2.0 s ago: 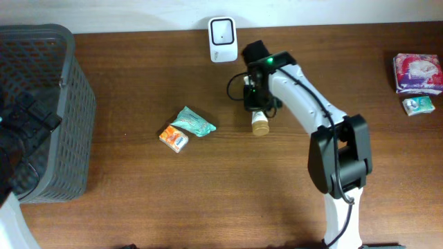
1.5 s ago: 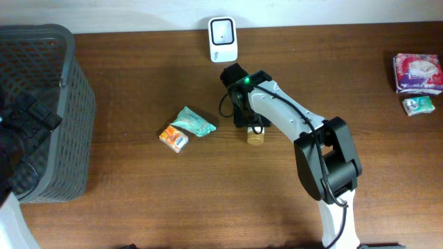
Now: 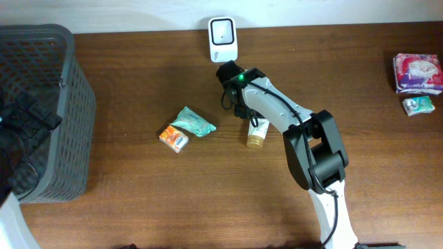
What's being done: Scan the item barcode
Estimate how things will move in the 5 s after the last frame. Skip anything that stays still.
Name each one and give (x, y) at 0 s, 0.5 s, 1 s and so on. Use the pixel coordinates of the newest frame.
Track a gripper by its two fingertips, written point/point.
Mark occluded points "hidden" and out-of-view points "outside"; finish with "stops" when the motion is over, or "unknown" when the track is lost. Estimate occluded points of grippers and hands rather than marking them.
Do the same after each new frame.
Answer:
white tube with gold cap: (260, 116) (258, 117) (253, 120) (246, 120) (240, 121) (237, 103) (229, 81) (221, 44) (232, 59) (282, 115) (292, 122)
robot's right gripper: (252, 112)/(264, 112) (259, 113)/(260, 113) (222, 106)/(252, 100) (250, 101)/(271, 110) (237, 113)/(237, 113) (232, 86)/(232, 86) (225, 72)/(225, 72) (221, 35)/(221, 35) (221, 38)/(221, 39) (303, 100)/(303, 100) (283, 107)/(284, 107)

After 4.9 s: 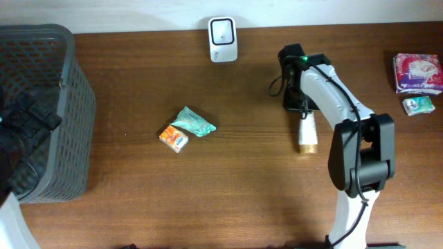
white tube with gold cap: (307, 122) (269, 123) (276, 123) (272, 122) (280, 124) (259, 126) (257, 126) (246, 112) (231, 38) (228, 27) (259, 19)
robot's right gripper: (302, 108)/(302, 108) (234, 91)/(262, 91) (278, 106)/(302, 107) (272, 117)/(272, 117) (281, 116)/(281, 116) (220, 107)/(249, 104) (256, 113)/(274, 118) (243, 116)/(243, 116) (230, 8)/(230, 8) (228, 18)/(229, 18) (256, 6)/(256, 6)

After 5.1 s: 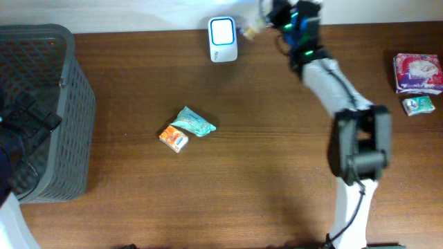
white tube with gold cap: (267, 17) (396, 83) (435, 115) (430, 115) (426, 114) stops
teal wipes packet: (193, 122) (193, 122) (193, 122) (193, 122) (193, 122) (200, 125) (215, 127) hidden hidden (234, 129) (247, 131)
robot's right gripper: outside (431, 87)/(431, 88) (440, 105)/outside (390, 49)/(402, 79) (221, 98)/(246, 89) (185, 137)/(199, 123) (220, 133)/(231, 129) (208, 124)/(224, 114) (218, 132)/(224, 125) (227, 123)/(227, 123) (269, 122)/(279, 126)

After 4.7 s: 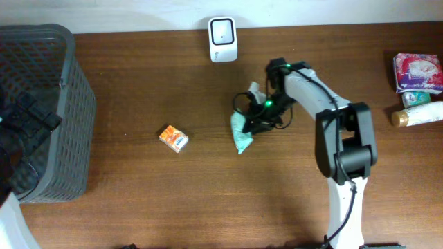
teal wipes packet: (242, 131) (250, 130) (249, 131) (230, 98) (229, 77) (233, 68) (232, 65) (261, 97) (269, 125) (251, 136) (231, 141)
robot's right gripper: (244, 131)/(248, 131) (251, 119)/(273, 123) (247, 124)/(248, 124) (220, 79)/(220, 79) (225, 70)/(225, 70) (228, 54)/(229, 54) (228, 57)/(229, 57) (247, 79)/(248, 79) (277, 117)/(283, 116) (235, 123)/(248, 123) (220, 127)/(238, 123)

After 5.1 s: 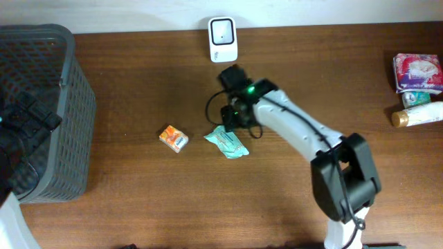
teal wipes packet: (227, 142) (227, 142) (219, 129) (217, 24) (234, 15) (226, 25) (344, 34) (387, 90) (395, 102) stops
robot's right gripper: (227, 124)/(248, 119) (224, 142)/(235, 137) (220, 127)/(220, 127) (216, 23)/(217, 23) (233, 19)/(233, 19) (227, 26)/(228, 26) (357, 38)/(358, 38) (412, 80)/(419, 92) (373, 50)/(385, 65) (176, 134)/(190, 124) (158, 149)/(168, 135)

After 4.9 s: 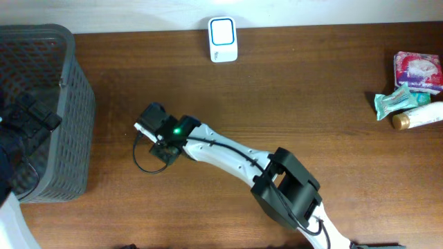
small orange tissue pack: hidden hidden (190, 150) (190, 150) hidden (201, 133) (241, 133) (239, 134) (236, 127) (243, 96) (246, 54)
robot's right gripper: (158, 153)/(168, 139) (173, 147)/(173, 147) (211, 141)/(211, 141) (179, 148)/(190, 140) (178, 157)/(188, 149) (187, 135)/(187, 135) (255, 124)/(260, 127) (239, 131)/(250, 131) (223, 115)/(223, 115) (250, 79)/(250, 79) (246, 79)/(246, 79)

